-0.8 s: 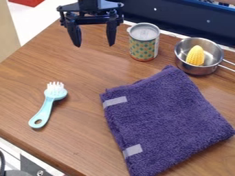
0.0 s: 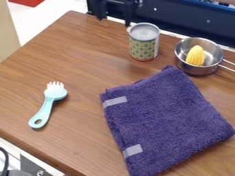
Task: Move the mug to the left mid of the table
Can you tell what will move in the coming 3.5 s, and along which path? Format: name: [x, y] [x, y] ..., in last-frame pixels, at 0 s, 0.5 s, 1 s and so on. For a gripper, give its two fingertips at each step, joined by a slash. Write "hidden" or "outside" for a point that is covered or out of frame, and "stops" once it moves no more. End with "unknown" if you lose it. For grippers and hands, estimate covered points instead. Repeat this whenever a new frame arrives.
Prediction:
polka-dot can with grey lid: [144, 42] [144, 42] [144, 42] [144, 42] [139, 42] [123, 44] [98, 50] [73, 56]
black robot gripper: [101, 20]/[127, 26] [132, 26]/[146, 23] [162, 33]/[164, 20] [167, 42]/[169, 28] [161, 47]/[163, 31] [142, 53]/[145, 37] [116, 60]/[120, 43] [90, 67]/[94, 49]

